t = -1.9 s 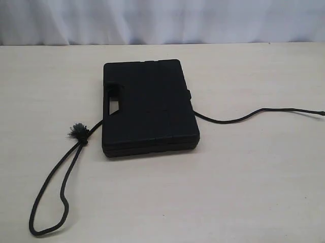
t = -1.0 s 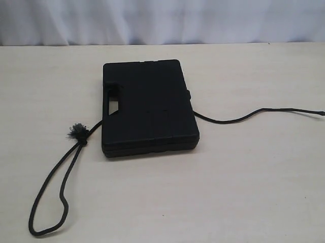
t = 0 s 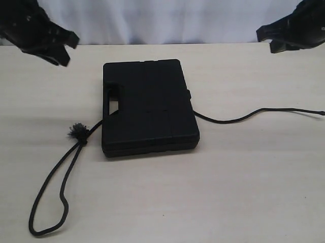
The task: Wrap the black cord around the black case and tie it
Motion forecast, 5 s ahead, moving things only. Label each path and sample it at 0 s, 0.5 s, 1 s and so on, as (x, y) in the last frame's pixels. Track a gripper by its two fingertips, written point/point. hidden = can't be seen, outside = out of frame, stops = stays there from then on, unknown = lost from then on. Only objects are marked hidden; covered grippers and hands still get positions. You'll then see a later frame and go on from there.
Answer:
black plastic case: (149, 108) (149, 108) (149, 108) (150, 110) (146, 102) (148, 96) (149, 96) (150, 96) (150, 96) (152, 95) (158, 93)
robot's left gripper: (61, 60)/(66, 61) (93, 95)/(114, 97) (102, 116)/(119, 116) (112, 105)/(120, 104) (113, 87)/(122, 85) (122, 72)/(131, 69) (122, 72)/(131, 69) (122, 72)/(131, 69) (122, 73)/(131, 70) (125, 72)/(133, 69) (118, 23)/(136, 18)
robot's right gripper: (274, 48)/(276, 48) (228, 62)/(245, 57) (228, 61)/(246, 56) (229, 61)/(247, 54) (170, 111)/(184, 90) (159, 127)/(177, 105) (129, 164)/(152, 115) (113, 147)/(137, 110) (116, 129)/(141, 102) (123, 123)/(145, 102) (128, 119)/(153, 100)

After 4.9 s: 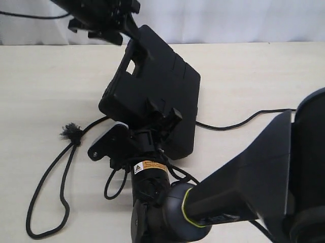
black plastic case: (155, 94) (169, 89) (178, 85) (177, 85) (177, 85) stops
robot's left gripper: (124, 42)/(142, 37) (73, 22)/(90, 30) (73, 92)/(74, 108) (55, 129)/(45, 139) (73, 129)/(68, 132) (77, 128)/(72, 131) (87, 129)/(82, 133) (87, 128)/(82, 133) (80, 131)/(59, 141) (89, 131)/(68, 136) (85, 138)/(62, 143)
robot's right gripper: (126, 121)/(150, 101) (144, 119)/(174, 102) (159, 110)/(187, 95) stops

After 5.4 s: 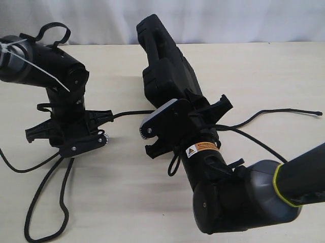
black cord with loop: (126, 154) (140, 149) (147, 124) (142, 100) (141, 96) (149, 85) (147, 72) (146, 67) (149, 74) (156, 84) (163, 90)
robot's left gripper: (87, 145)/(65, 151) (79, 141)/(72, 144) (95, 107)/(93, 113) (55, 86)/(56, 92) (78, 94)/(79, 100) (78, 82)/(80, 86) (78, 62)/(80, 64) (84, 60)/(85, 62) (89, 80)/(90, 81) (99, 110)/(100, 113) (100, 125)/(101, 128)
robot's right gripper: (160, 110)/(186, 93) (161, 108)/(186, 92) (162, 105)/(188, 90) (163, 104)/(190, 89) (164, 103)/(191, 89) (164, 103)/(191, 89) (163, 103)/(190, 89) stops

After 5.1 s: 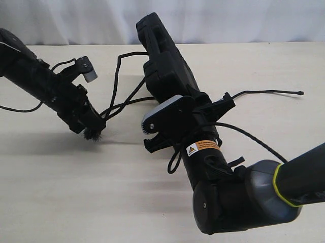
black plastic case: (176, 84) (176, 84) (175, 84) (175, 85) (174, 87) (176, 87) (176, 88) (172, 89) (170, 90) stops
black cord with loop: (165, 92) (170, 88) (174, 87) (176, 80) (177, 75) (178, 75) (179, 75) (181, 75) stops
robot's left gripper: (102, 126)/(103, 129) (111, 107)/(113, 111) (119, 117)/(120, 121) (121, 107)/(122, 112) (120, 84)/(121, 90) (113, 81)/(115, 87) (124, 80)/(127, 84) (137, 80)/(140, 84) (135, 76)/(138, 80) stops
robot's right gripper: (161, 103)/(187, 88) (161, 103)/(187, 88) (160, 103)/(187, 88) (160, 104)/(185, 87) (160, 109)/(182, 89) (167, 108)/(189, 89) (165, 114)/(187, 95) (158, 121)/(184, 100) (150, 133)/(183, 109) (130, 114)/(173, 88) (155, 27)/(189, 30)

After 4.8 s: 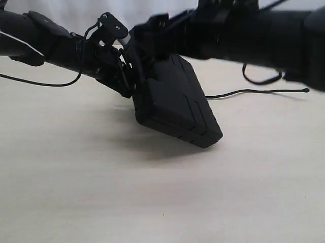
black plastic case: (170, 92) (170, 92) (171, 92) (168, 99) (166, 103) (164, 107) (162, 111) stops
black cord with loop: (182, 74) (182, 74) (182, 72) (181, 74) (181, 75) (182, 77) (182, 78) (185, 95) (186, 98) (186, 98) (186, 94)
robot's left gripper: (135, 75)/(138, 79) (134, 75)/(138, 79) (134, 74)/(137, 78) (125, 78)/(130, 89) (102, 67)/(111, 87) (119, 56)/(131, 73) (123, 57)/(138, 68) (144, 37)/(144, 37) (104, 85)/(111, 92) (118, 88)/(128, 101) (117, 92)/(127, 105)
robot's right gripper: (137, 32)/(180, 27) (153, 33)/(184, 40) (161, 41)/(163, 41) (163, 38)/(165, 38) (164, 34)/(166, 35) (164, 34)/(166, 35) (164, 37)/(166, 38) (168, 54)/(184, 53) (179, 78)/(191, 72) (184, 95)/(196, 89) (192, 94)/(194, 93)

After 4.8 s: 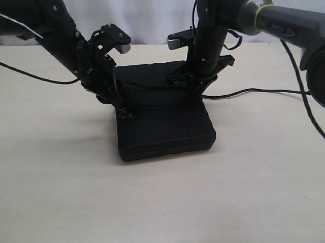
black cord with loop: (186, 98) (187, 89) (187, 84) (188, 82) (189, 79) (189, 79) (189, 82) (191, 88) (193, 91) (194, 93) (194, 95)
robot's left gripper: (117, 94)/(126, 106) (119, 92)/(129, 104) (127, 90)/(135, 104) (123, 88)/(128, 96) (126, 93)/(131, 98) (132, 92)/(140, 101) (146, 86)/(152, 94) (151, 94)/(153, 97) (151, 97)/(152, 101) (145, 101)/(145, 106) (145, 101)/(145, 106)
robot's right gripper: (190, 96)/(198, 93) (194, 71)/(196, 71) (195, 64)/(198, 64) (196, 59)/(199, 59) (198, 48)/(201, 48) (198, 48)/(201, 48) (198, 48)/(201, 48) (224, 52)/(250, 46) (275, 78)/(297, 70) (251, 92)/(257, 84) (251, 95)/(253, 87)

